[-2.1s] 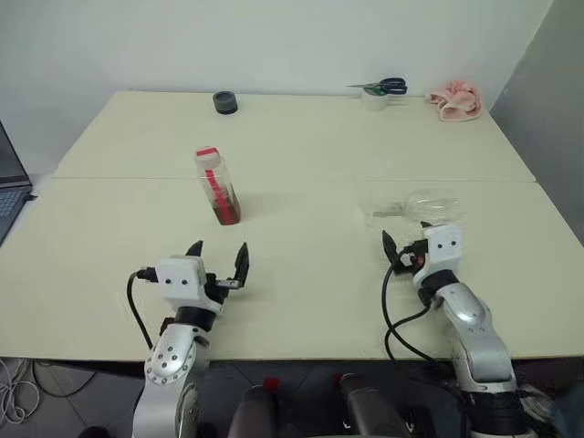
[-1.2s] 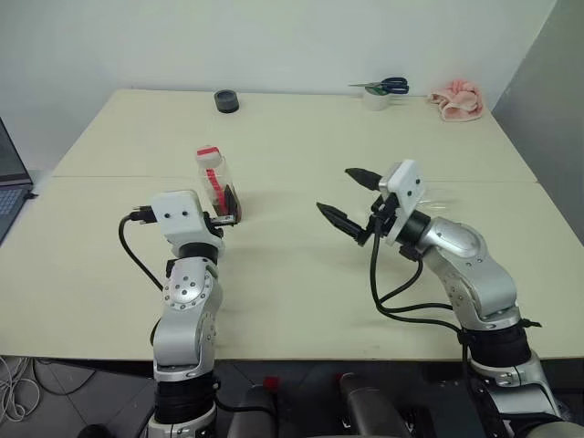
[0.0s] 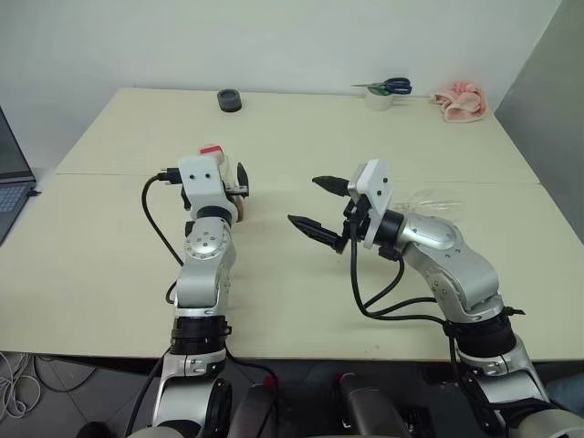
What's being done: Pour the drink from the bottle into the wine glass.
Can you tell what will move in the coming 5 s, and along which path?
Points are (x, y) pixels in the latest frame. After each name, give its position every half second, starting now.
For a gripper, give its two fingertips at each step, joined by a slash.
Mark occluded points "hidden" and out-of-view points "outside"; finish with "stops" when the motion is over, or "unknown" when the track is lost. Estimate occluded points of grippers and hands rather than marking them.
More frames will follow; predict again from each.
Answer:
clear drink bottle with red stripe: (220, 189) (220, 189) (221, 188) (224, 185) (261, 189) (282, 199) (285, 202) (286, 202) (289, 203) (292, 205) (298, 209)
white bottle cap with red stripe: (208, 155) (208, 155) (210, 154) (214, 151) (258, 153) (280, 163) (283, 166) (286, 167) (290, 169) (291, 172) (297, 176)
left gripper: (197, 164)/(239, 162) (198, 162)/(240, 159) (201, 161)/(237, 158) (206, 161)/(232, 158) (253, 162)/(278, 166) (276, 175)/(299, 183) (278, 175)/(305, 183) (279, 176)/(305, 184) (283, 177)/(308, 186) (287, 180)/(311, 189) (295, 183)/(318, 195)
right gripper: (287, 215)/(312, 180) (287, 217)/(311, 181) (287, 218)/(310, 182) (287, 219)/(310, 183) (283, 175)/(313, 151) (275, 168)/(302, 151) (278, 164)/(292, 154) (267, 175)/(297, 153) (272, 174)/(292, 158) (277, 180)/(288, 160) (288, 187)/(298, 162)

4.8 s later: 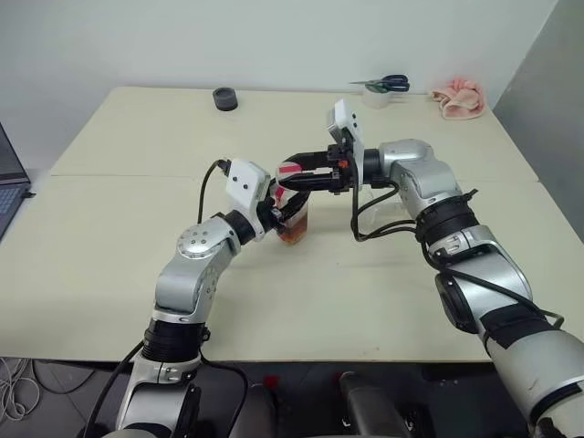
clear drink bottle with red stripe: (291, 206) (307, 214) (325, 225) (338, 229) (335, 228) (336, 230) (337, 229) (341, 220) stops
white bottle cap with red stripe: (289, 172) (309, 181) (329, 192) (341, 195) (341, 194) (342, 196) (344, 195) (347, 187) (349, 184) (348, 185) (342, 184)
left gripper: (287, 181)/(311, 190) (307, 185)/(328, 203) (329, 193)/(347, 217) (341, 195)/(356, 225) (341, 194)/(356, 225) (342, 196)/(358, 226) (344, 196)/(361, 224) (346, 188)/(363, 215) (348, 186)/(364, 213) (347, 186)/(364, 212) (343, 186)/(361, 211)
right gripper: (277, 183)/(285, 161) (304, 195)/(318, 164) (318, 200)/(341, 163) (318, 207)/(349, 178) (323, 203)/(347, 182) (336, 208)/(344, 182) (347, 207)/(352, 168) (337, 194)/(368, 167) (333, 187)/(370, 171) (332, 189)/(354, 174) (331, 192)/(338, 172)

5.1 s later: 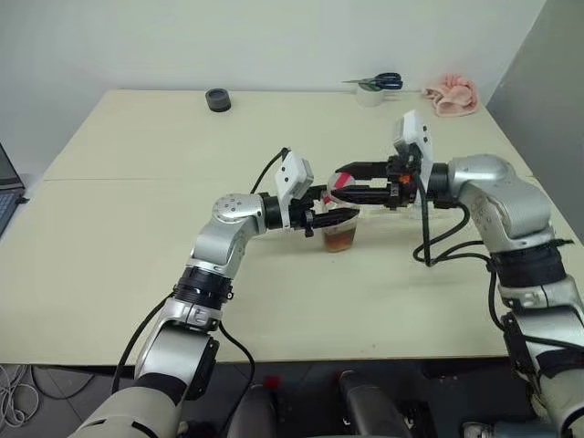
clear drink bottle with red stripe: (339, 216) (330, 215) (333, 213) (339, 210) (338, 209) (338, 210) (337, 210) (336, 209) (335, 200) (336, 212) (336, 211)
white bottle cap with red stripe: (341, 183) (335, 183) (335, 180) (339, 177) (339, 177) (339, 177) (338, 177) (338, 176) (337, 165) (366, 139) (493, 235)
left gripper: (342, 186)/(360, 211) (335, 186)/(352, 211) (336, 182)/(354, 206) (339, 180)/(359, 204) (339, 180)/(358, 204) (339, 180)/(358, 204) (338, 179)/(357, 205) (337, 179)/(356, 203) (336, 168)/(357, 193) (337, 182)/(357, 207) (337, 181)/(357, 206)
right gripper: (330, 193)/(335, 172) (337, 195)/(338, 168) (347, 191)/(367, 151) (317, 184)/(347, 151) (317, 183)/(349, 153) (322, 189)/(353, 159) (324, 195)/(350, 166) (320, 182)/(340, 161) (319, 172)/(339, 151) (345, 146)/(366, 123) (481, 231)/(502, 228)

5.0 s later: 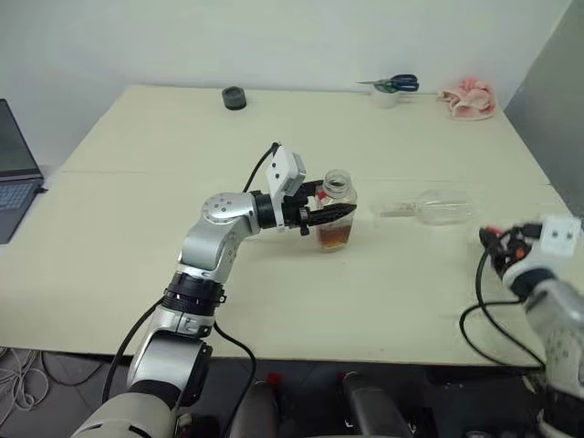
clear drink bottle with red stripe: (336, 211) (339, 204) (278, 180) (240, 179) (214, 178) (214, 180) (214, 180) (213, 180) stops
white bottle cap with red stripe: (493, 235) (459, 258) (455, 258) hidden hidden hidden hidden hidden hidden (455, 258) (455, 258)
left gripper: (337, 181)/(357, 206) (339, 175)/(359, 201) (273, 151)/(297, 169) (227, 153)/(254, 162) (196, 154)/(225, 157) (189, 166)/(226, 172) (199, 197)/(234, 208) (251, 218)/(279, 238) (294, 201)/(318, 233) (302, 205)/(325, 236) (299, 203)/(323, 235)
right gripper: (481, 231)/(502, 228) (456, 245)/(488, 241) (348, 220)/(375, 183) (299, 210)/(326, 176) (268, 206)/(295, 174) (273, 204)/(298, 173) (299, 197)/(326, 174) (361, 192)/(390, 194) (398, 193)/(432, 201) (390, 187)/(427, 198) (389, 187)/(418, 199)

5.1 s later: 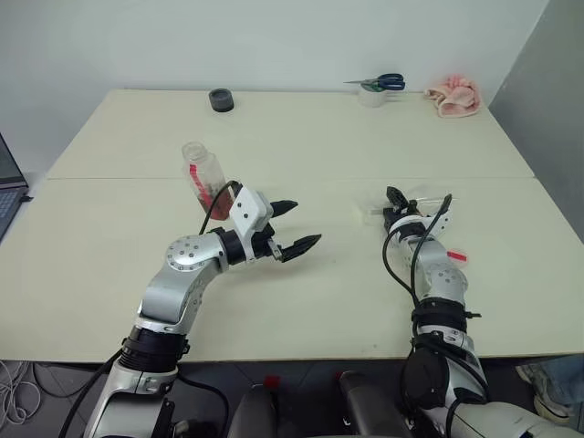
clear drink bottle with red stripe: (209, 181) (209, 181) (209, 181) (209, 181) (209, 181) (209, 181) (212, 180) (216, 179) (216, 179) (241, 160) (266, 142)
clear wine glass: (415, 206) (378, 201) (338, 196) (307, 193) (312, 193) (312, 193) (314, 193) stops
left gripper: (298, 203)/(322, 235) (276, 207)/(302, 236) (251, 214)/(280, 240) (231, 219)/(263, 243) (229, 217)/(262, 239) (199, 209)/(236, 225) (185, 183)/(224, 195) (190, 164)/(231, 174) (203, 158)/(242, 164) (242, 138)/(265, 156) (281, 119)/(287, 147)
right gripper: (389, 187)/(416, 200) (362, 195)/(385, 197) (326, 203)/(344, 201) (296, 212)/(312, 205) (287, 224)/(318, 206) (338, 207)/(363, 178) (356, 173)/(373, 132) (325, 179)/(338, 135) (326, 183)/(340, 139) (350, 196)/(372, 154) (374, 209)/(403, 169)

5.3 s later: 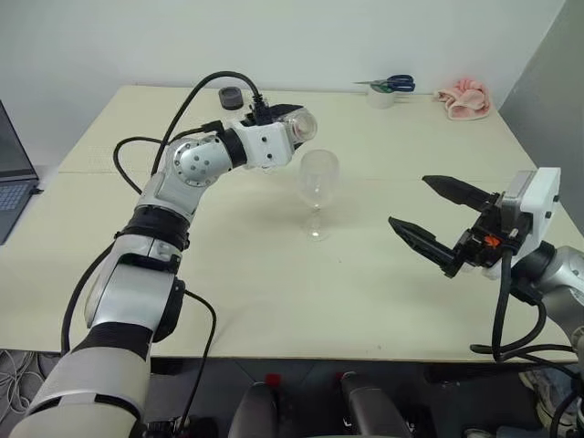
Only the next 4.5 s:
clear drink bottle with red stripe: (281, 130) (284, 125) (283, 117) (284, 112) (283, 108) (279, 101) (256, 108) (228, 119) (200, 168) (189, 187)
left gripper: (304, 107)/(301, 142) (312, 109)/(299, 137) (312, 106)/(297, 132) (316, 102)/(299, 128) (314, 100)/(298, 126) (312, 94)/(295, 120) (271, 97)/(274, 112) (220, 101)/(249, 104) (182, 146)/(214, 146) (165, 165)/(207, 169)
right gripper: (388, 217)/(422, 178) (388, 212)/(424, 173) (385, 211)/(421, 171) (383, 206)/(420, 167) (385, 205)/(421, 166) (384, 204)/(420, 165) (358, 176)/(393, 135) (327, 142)/(359, 98) (287, 168)/(313, 128) (279, 178)/(302, 141)

